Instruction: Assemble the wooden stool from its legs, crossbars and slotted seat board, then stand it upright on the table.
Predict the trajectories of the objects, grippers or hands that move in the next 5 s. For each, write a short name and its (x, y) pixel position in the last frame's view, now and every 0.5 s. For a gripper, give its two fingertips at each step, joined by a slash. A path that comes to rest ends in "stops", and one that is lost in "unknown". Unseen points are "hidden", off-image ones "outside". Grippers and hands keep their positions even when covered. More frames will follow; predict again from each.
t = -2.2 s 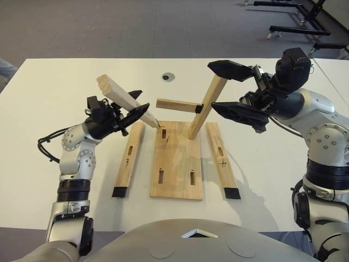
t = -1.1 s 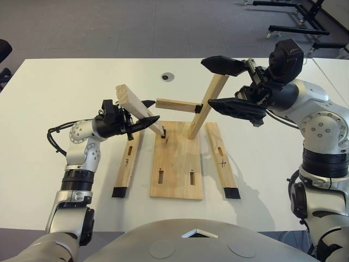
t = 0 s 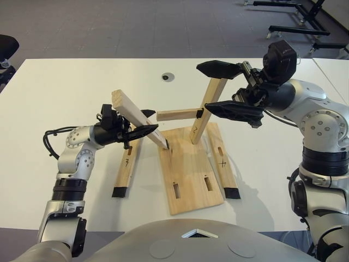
wooden leg marked 1: (140, 121) (141, 119) (141, 118) (144, 118) (146, 117) (146, 117) (146, 116) (146, 115) (151, 116) (153, 117) (153, 118)
left gripper: (155, 112)/(159, 126) (156, 111)/(158, 124) (157, 111)/(159, 123) (159, 111)/(161, 123) (161, 110)/(163, 122) (161, 109)/(163, 122) (162, 109)/(164, 121) (162, 108)/(163, 120) (166, 111)/(167, 123) (168, 113)/(170, 126) (168, 114)/(170, 127)
right gripper: (196, 67)/(204, 105) (202, 58)/(207, 93) (211, 51)/(208, 79) (207, 65)/(203, 93) (207, 66)/(202, 96) (205, 67)/(200, 98) (202, 68)/(198, 99) (199, 69)/(197, 102) (194, 64)/(190, 101) (179, 46)/(168, 92) (165, 72)/(160, 115)

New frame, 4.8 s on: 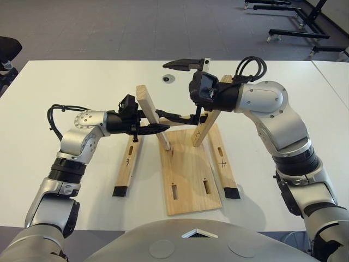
slotted wooden seat board: (188, 170) (188, 170) (188, 170) (186, 171) (185, 171) (178, 174) (171, 176) (165, 174) (167, 172) (170, 172) (175, 172)
wooden leg marked 1: (153, 118) (153, 118) (153, 119) (150, 120) (147, 121) (141, 121) (137, 120) (137, 114) (139, 113) (140, 115) (145, 115)
wooden leg marked 2: (213, 111) (213, 111) (214, 111) (212, 111) (209, 112) (204, 116) (199, 118) (197, 118) (199, 116) (201, 115) (205, 114)
short wooden crossbar: (183, 120) (183, 121) (183, 122) (180, 122) (178, 123) (172, 125) (168, 127) (166, 124) (168, 122) (170, 122) (174, 122)
wooden leg marked 3: (129, 159) (129, 159) (129, 159) (128, 159) (127, 160) (127, 160) (127, 160) (123, 157) (121, 156) stops
left gripper: (168, 114)/(170, 127) (168, 115)/(170, 127) (168, 115)/(170, 128) (165, 117)/(167, 130) (163, 118)/(164, 131) (158, 123)/(159, 136) (155, 138)/(158, 151) (152, 137)/(160, 159) (151, 129)/(161, 158) (103, 60)/(129, 74) (79, 21)/(117, 23)
right gripper: (162, 66)/(156, 111) (168, 81)/(166, 121) (170, 57)/(160, 106) (193, 67)/(184, 107) (216, 77)/(208, 107) (219, 85)/(211, 114) (210, 91)/(204, 122) (206, 94)/(200, 125) (216, 92)/(209, 122) (217, 53)/(203, 85) (204, 37)/(188, 72)

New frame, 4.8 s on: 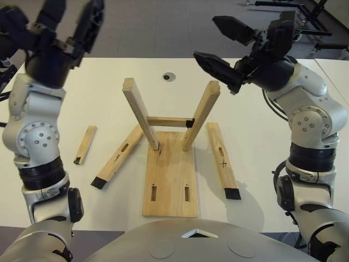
slotted wooden seat board: (170, 172) (183, 171) (192, 171) (188, 169) stops
wooden leg marked 1: (141, 115) (152, 117) (160, 118) (157, 115) stops
wooden leg marked 2: (201, 115) (211, 112) (217, 110) stops
short wooden crossbar: (170, 122) (180, 122) (187, 121) stops
short wooden crossbar: (85, 146) (85, 146) (85, 146) (85, 146) (85, 146) (90, 145) (95, 145) (70, 68) (153, 4) (175, 18) (178, 18)
left gripper: (59, 0)/(100, 0) (109, 54)/(142, 56) (141, 85)/(169, 90) (100, 55)/(131, 61) (65, 142)/(93, 142) (77, 145)/(97, 147) (89, 148)/(100, 151) (62, 78)/(75, 81) (141, 0)/(159, 14) (167, 11)/(179, 29) (169, 13)/(182, 31)
right gripper: (213, 19)/(194, 54) (190, 64)/(179, 99) (186, 80)/(179, 116) (249, 7)/(232, 40) (280, 43)/(257, 52) (276, 43)/(253, 52) (273, 43)/(249, 53) (276, 25)/(255, 33) (215, 0)/(188, 0) (199, 0)/(177, 0) (202, 0)/(191, 0)

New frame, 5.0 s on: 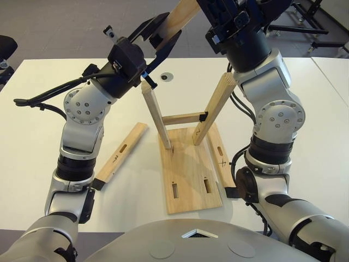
wooden leg marked 4: (223, 160) (223, 160) (223, 160) (223, 160) (223, 160) (221, 159) (219, 156) (219, 156) (222, 154) (229, 149) (238, 143)
short wooden crossbar: (178, 18) (181, 19) (195, 12) (228, 37) (245, 106) (236, 135) (232, 133) (232, 131) (234, 131) (236, 128) (244, 123)
left gripper: (169, 13)/(182, 31) (171, 15)/(184, 34) (150, 10)/(171, 28) (89, 0)/(124, 16) (48, 4)/(87, 20) (53, 12)/(91, 27) (63, 9)/(99, 26) (68, 5)/(103, 24) (73, 4)/(107, 24) stops
right gripper: (202, 0)/(191, 0) (207, 0)/(197, 0) (224, 0)/(214, 0) (248, 28)/(240, 28) (248, 85)/(241, 86) (239, 115)/(232, 116) (238, 113)/(230, 114) (239, 112)/(231, 112) (240, 112)/(233, 112) (240, 109)/(233, 110) (247, 112)/(238, 113)

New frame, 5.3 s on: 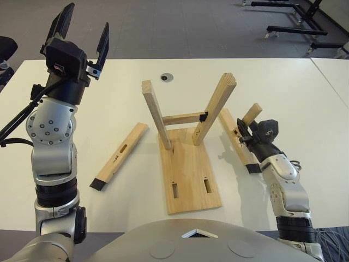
wooden leg marked 4: (239, 140) (239, 140) (240, 141) (240, 141) (246, 139) (247, 139) (247, 139) (247, 129) (247, 114) hidden (188, 2)
short wooden crossbar: (247, 120) (248, 120) (248, 120) (248, 120) (263, 133) (264, 133) (264, 133) (264, 125) (262, 112) hidden hidden
left gripper: (74, 3)/(107, 22) (68, 0)/(103, 17) (68, 8)/(102, 25) (69, 16)/(102, 32) (81, 17)/(111, 34) (59, 25)/(94, 38) (51, 27)/(87, 39) (47, 19)/(82, 29) (46, 10)/(74, 13) (90, 0)/(113, 0) (121, 0)/(150, 0)
right gripper: (251, 118)/(238, 118) (258, 80)/(235, 90) (250, 78)/(229, 92) (241, 77)/(222, 94) (239, 96)/(221, 101) (267, 107)/(248, 113) (263, 153)/(245, 158) (260, 146)/(245, 147) (266, 79)/(252, 79) (263, 0)/(248, 0) (223, 0)/(200, 0)

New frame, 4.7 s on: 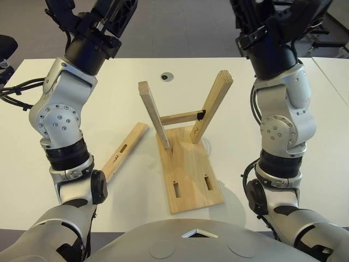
wooden leg marked 4: hidden (188, 2) (183, 1) (157, 16) (151, 14) (150, 14) (139, 10) (112, 1) (85, 76) (124, 110) (137, 127)
short wooden crossbar: hidden hidden hidden (143, 2) hidden hidden hidden hidden (127, 25) (184, 96) (189, 115)
left gripper: (115, 0)/(141, 0) (125, 0)/(155, 0) (112, 0)/(145, 0) (116, 0)/(145, 0) (120, 0)/(142, 0) (127, 0)/(137, 0) (105, 0)/(117, 0) (38, 0)/(49, 0) (83, 15)/(67, 26) (147, 88)/(141, 98) (156, 107)/(154, 118)
right gripper: (248, 0)/(232, 0) (206, 0)/(179, 0) (198, 0)/(175, 8) (177, 20)/(165, 33) (171, 23)/(160, 36) (177, 29)/(162, 41) (173, 29)/(155, 46) (221, 0)/(197, 0) (316, 0)/(292, 0) (203, 121)/(208, 145) (202, 130)/(204, 153)

